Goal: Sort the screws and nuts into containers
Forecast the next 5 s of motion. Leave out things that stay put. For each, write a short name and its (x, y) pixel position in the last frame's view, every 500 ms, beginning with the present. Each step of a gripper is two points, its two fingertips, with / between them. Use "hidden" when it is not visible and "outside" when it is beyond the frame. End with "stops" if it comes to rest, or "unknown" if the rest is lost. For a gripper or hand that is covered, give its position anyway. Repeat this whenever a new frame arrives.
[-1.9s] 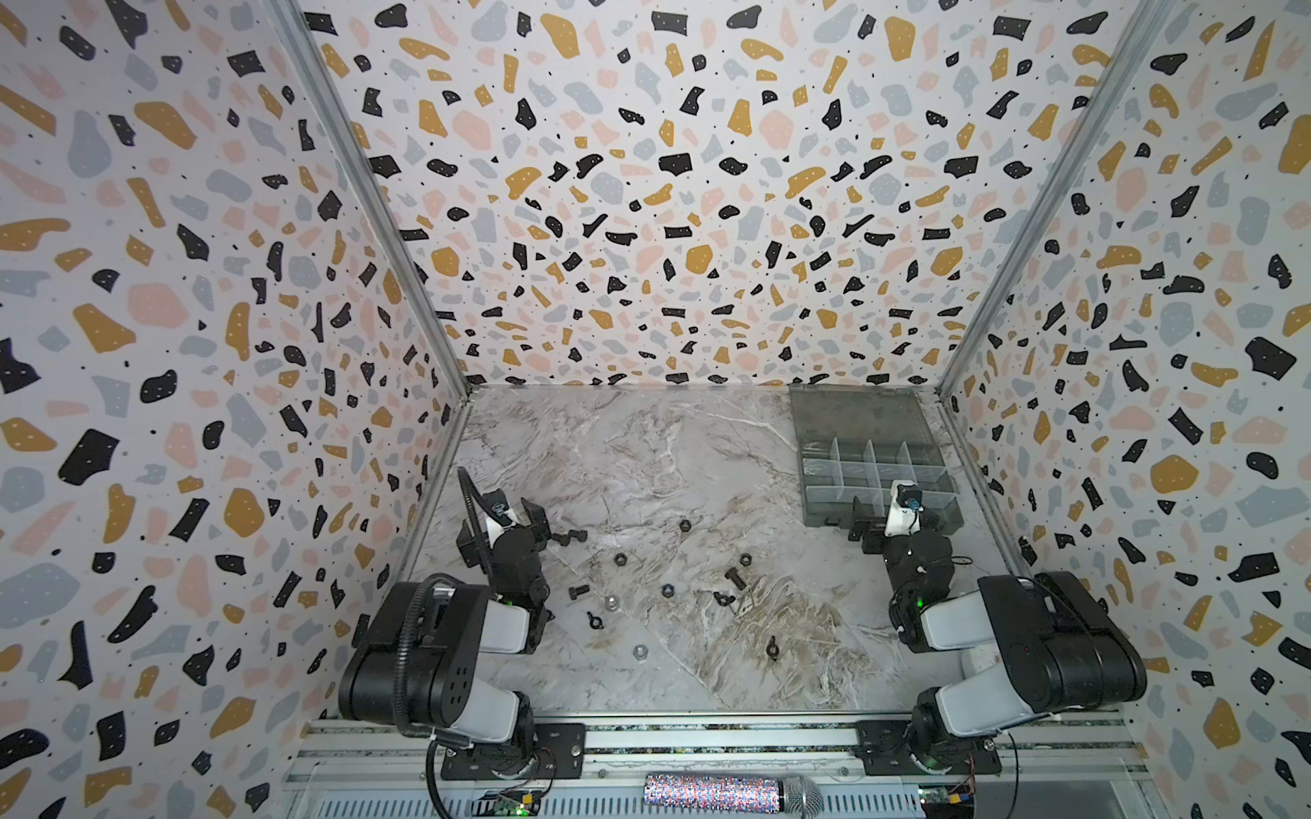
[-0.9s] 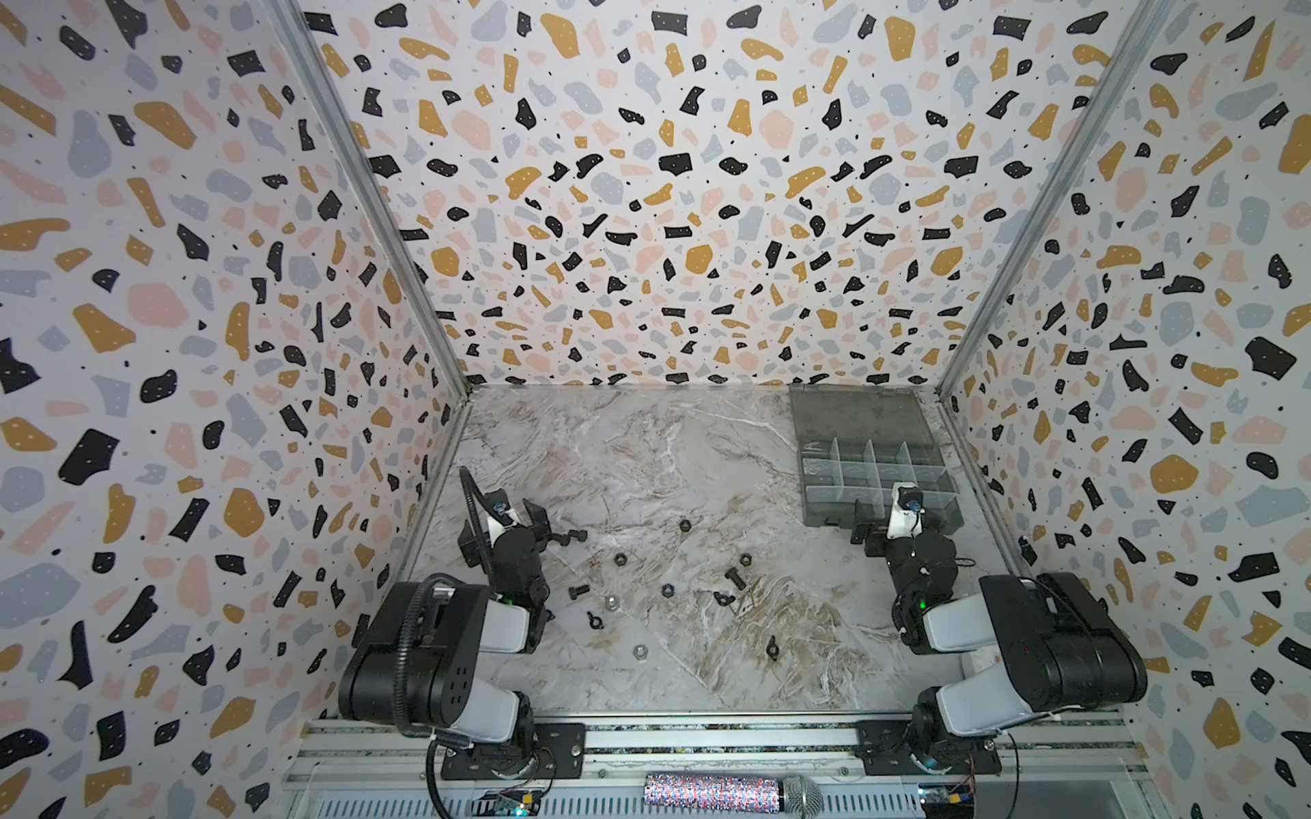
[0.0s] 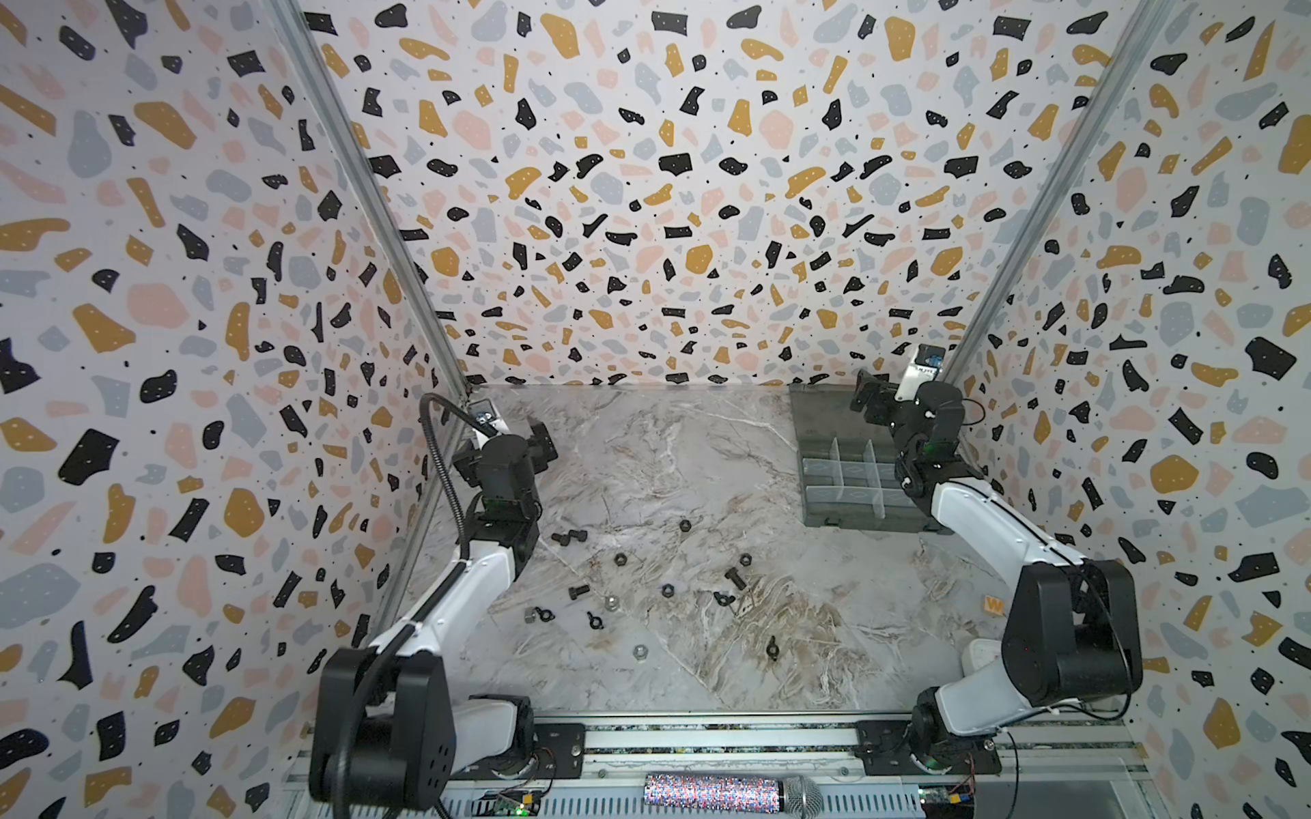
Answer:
grey compartment organizer box: (873, 461) (873, 461) (873, 461) (867, 465) (862, 469) (862, 469) (849, 462) (817, 446) (782, 444) (755, 446) (750, 446)
robot's left gripper: (476, 442)/(530, 421) (506, 396)/(567, 375) (509, 402)/(571, 387) (509, 410)/(572, 397) (511, 410)/(573, 397) (515, 407)/(577, 395) (527, 416)/(588, 408) (518, 428)/(581, 421) (500, 441)/(565, 432) (499, 452)/(563, 445) (559, 425)/(616, 422)
robot's right gripper: (862, 372)/(911, 380) (786, 429)/(811, 429) (798, 453)/(805, 454) (796, 457)/(805, 458) (799, 469)/(811, 470) (806, 490)/(816, 490) (797, 493)/(799, 493) (751, 473)/(753, 473) (711, 469)/(713, 469) (675, 464)/(685, 464) (741, 439)/(758, 437)

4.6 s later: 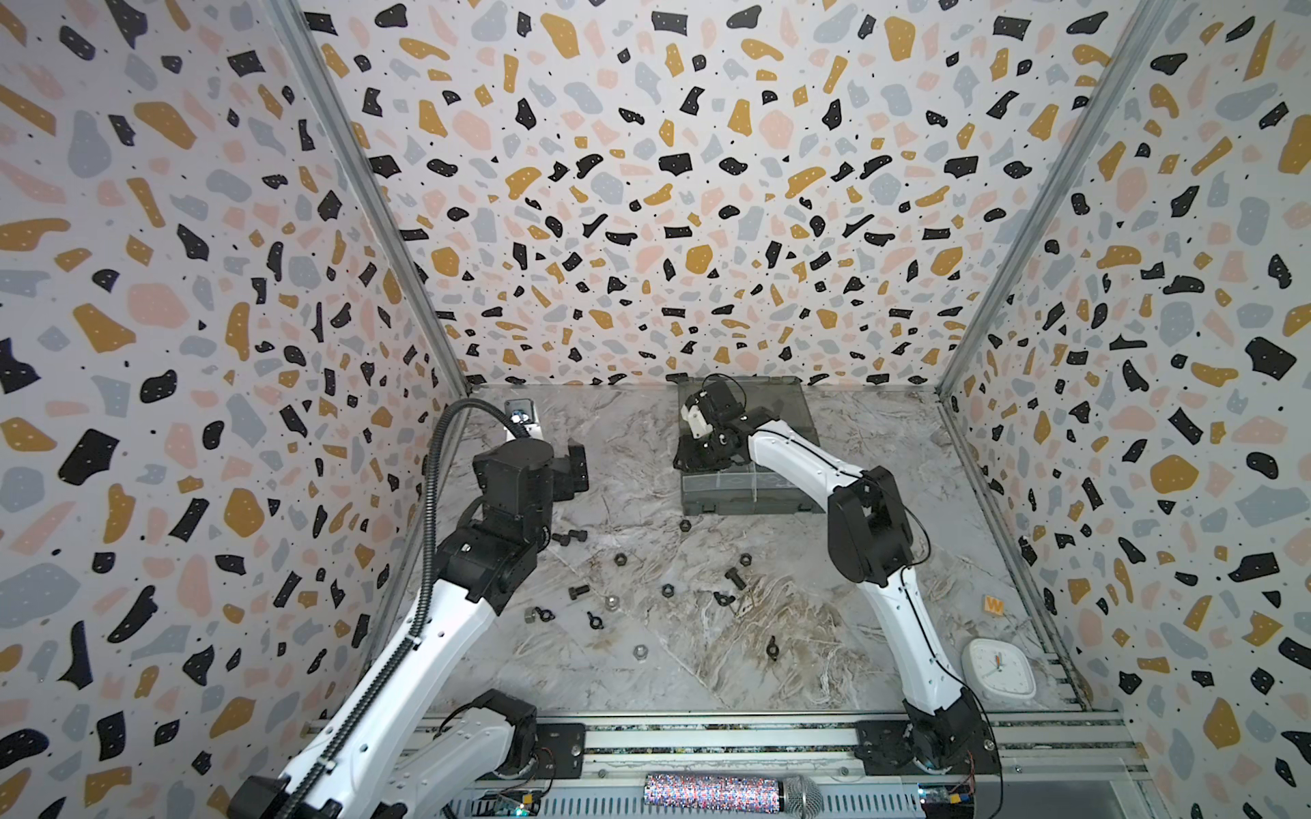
black bolt: (735, 577) (735, 577) (735, 577) (735, 577) (735, 577) (735, 577) (731, 577) (731, 577) (727, 565) (719, 538) hidden
robot's left gripper: (505, 450)/(569, 443) (577, 424)/(632, 422) (616, 436)/(669, 442) (592, 457)/(648, 463) (578, 462)/(635, 467) (570, 466)/(628, 470) (564, 467)/(623, 471) (564, 468)/(623, 474) (565, 465)/(624, 471) (578, 443)/(636, 451) (595, 427)/(651, 435)
robot's right gripper: (678, 461)/(690, 461) (752, 462)/(769, 460) (771, 545)/(789, 541) (751, 571)/(765, 566) (732, 572)/(746, 566) (726, 578)/(736, 573) (723, 576)/(732, 571) (723, 575)/(733, 571) (719, 564)/(729, 559) (718, 507)/(727, 504) (762, 458)/(772, 457)

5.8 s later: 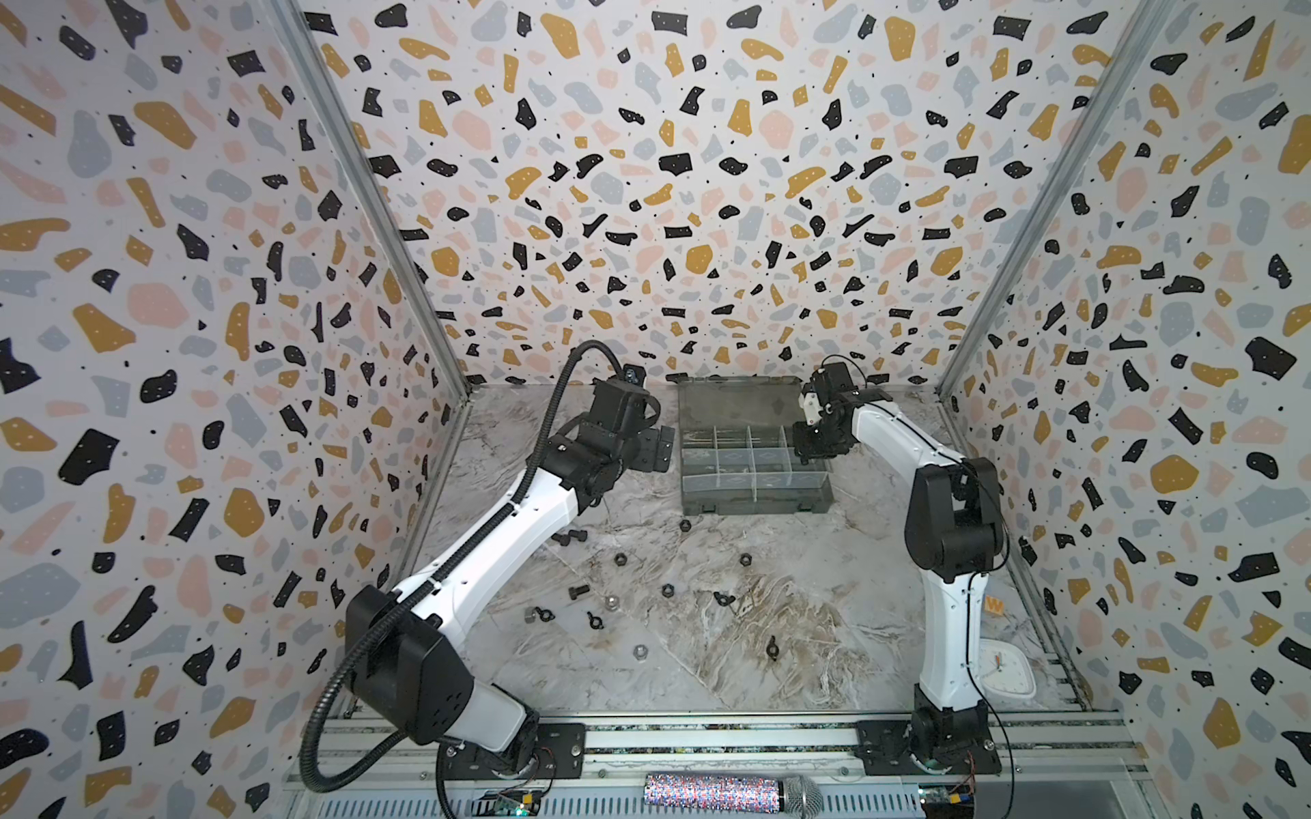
robot's left gripper: (607, 427)/(661, 437) (605, 427)/(659, 436) (589, 449)/(643, 453) (549, 484)/(604, 478) (554, 485)/(609, 479) (558, 481)/(612, 476) (558, 480)/(613, 475) (559, 480)/(613, 476) (559, 479)/(613, 475) (562, 468)/(616, 464) (565, 456)/(619, 451)
robot's right gripper: (798, 451)/(808, 451) (794, 451)/(808, 450) (763, 458)/(777, 455) (732, 498)/(746, 493) (746, 541)/(759, 536) (742, 553)/(756, 548) (740, 561)/(755, 555) (743, 561)/(752, 558) (739, 547)/(747, 544) (730, 513)/(738, 510) (751, 465)/(759, 464)

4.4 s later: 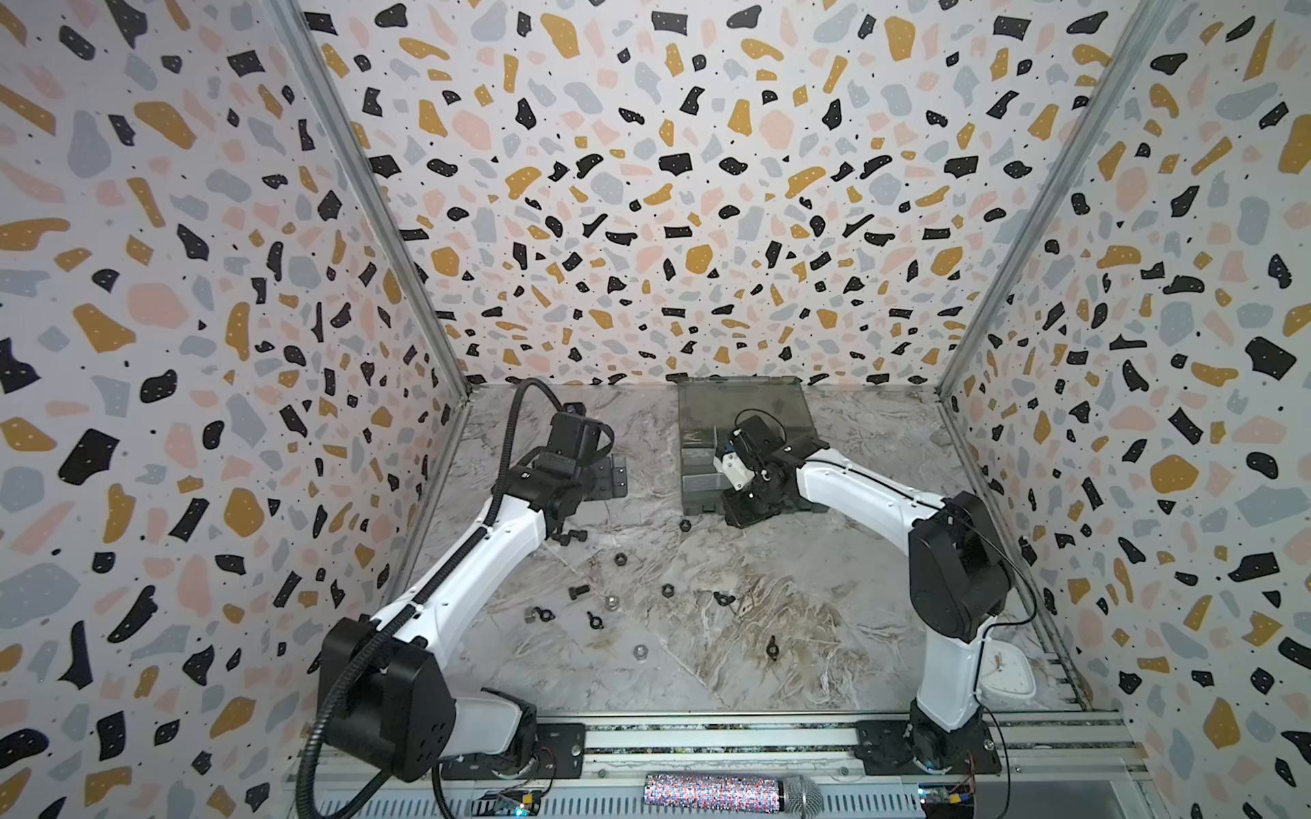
robot's left gripper: (562, 474)/(615, 470) (564, 457)/(618, 452) (563, 449)/(617, 446) (566, 448)/(620, 445) (564, 470)/(618, 467) (575, 515)/(628, 513) (610, 538)/(657, 544) (606, 544)/(654, 550) (605, 543)/(653, 549) (604, 542)/(653, 547) (617, 528)/(664, 534)
robot's right gripper: (731, 520)/(739, 517) (745, 475)/(753, 473) (762, 456)/(770, 455) (761, 462)/(777, 459) (735, 487)/(752, 482) (697, 535)/(713, 528) (683, 528)/(699, 521) (683, 526)/(697, 519) (683, 527)/(695, 522) (686, 528)/(694, 524) (697, 517)/(705, 513)

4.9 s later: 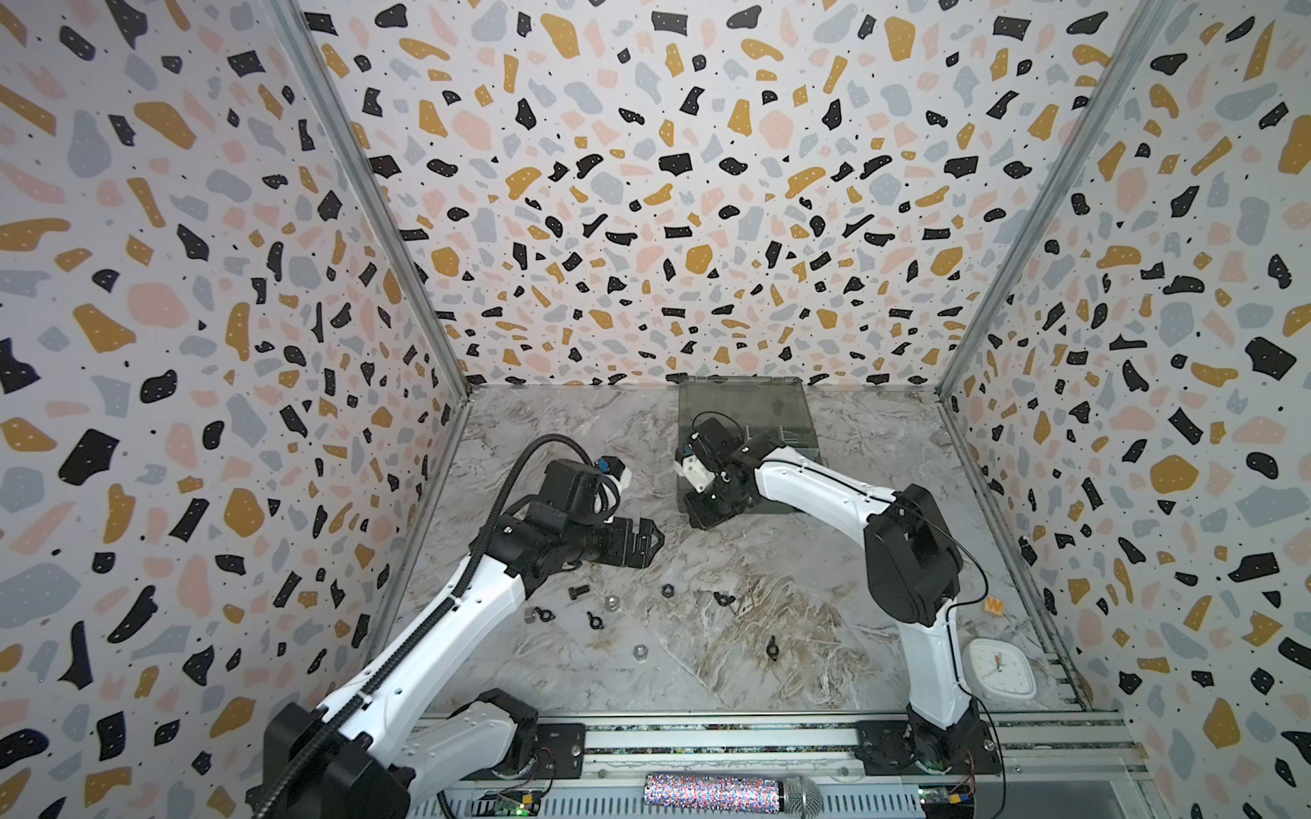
robot's left gripper: (614, 532)/(662, 538) (643, 497)/(689, 505) (675, 455)/(720, 469) (673, 458)/(717, 473) (639, 485)/(686, 501) (595, 543)/(647, 549) (580, 583)/(632, 584) stops
robot's right gripper: (695, 523)/(702, 519) (741, 478)/(749, 476) (759, 456)/(767, 455) (758, 463)/(773, 461) (730, 459)/(745, 455) (664, 532)/(677, 524) (679, 589)/(691, 580) (668, 593)/(681, 582) stops

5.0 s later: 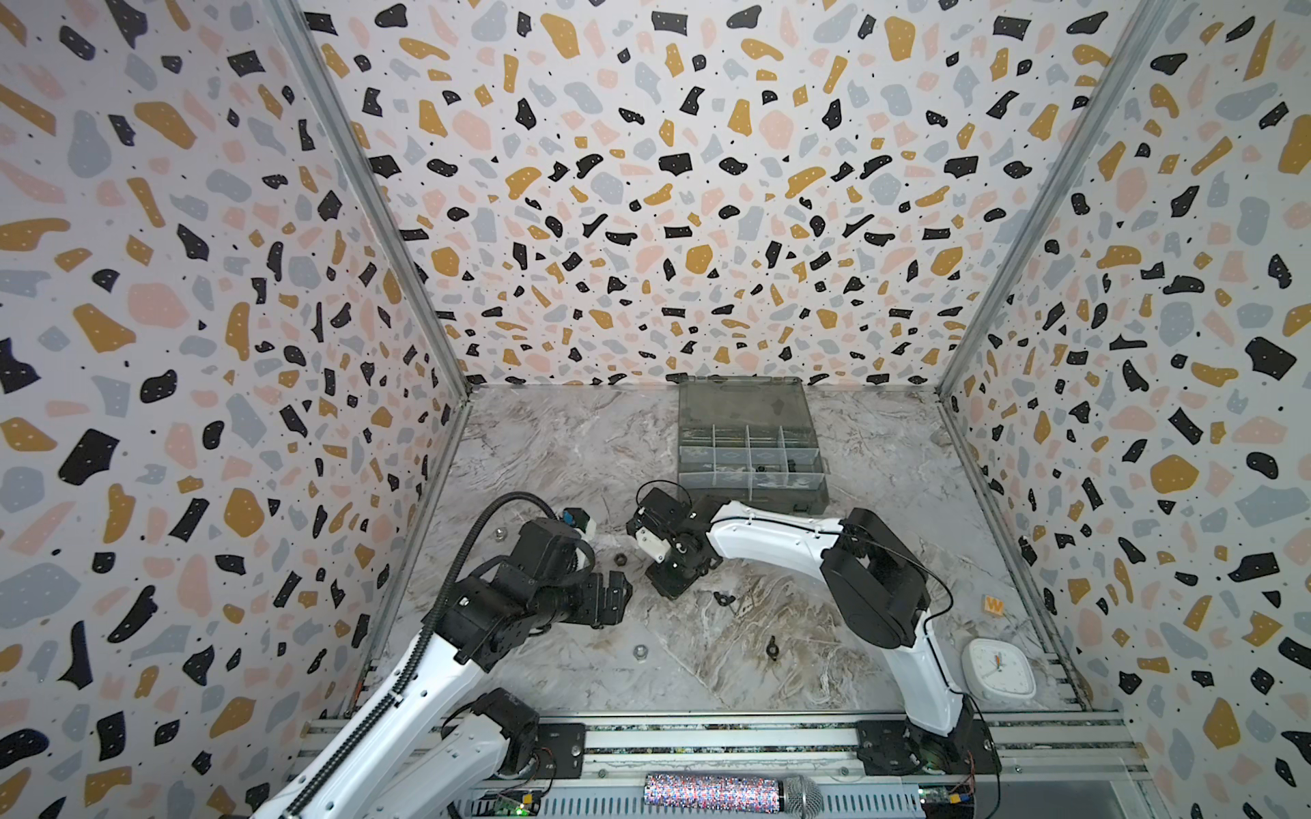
robot's left gripper: (577, 587)/(630, 590) (581, 571)/(635, 576) (596, 531)/(649, 540) (616, 492)/(668, 504) (617, 492)/(668, 506) (606, 537)/(652, 549) (609, 557)/(647, 563) (606, 567)/(636, 570) (608, 560)/(630, 562) (616, 560)/(624, 561) (631, 518)/(639, 519)
robot's right gripper: (665, 591)/(671, 584) (679, 561)/(687, 556) (737, 463)/(746, 461) (754, 454)/(762, 452) (753, 459)/(768, 457) (762, 457)/(783, 454) (765, 489)/(806, 481) (768, 499)/(809, 490) (768, 498)/(809, 490) (765, 501)/(807, 493) (776, 495)/(819, 487)

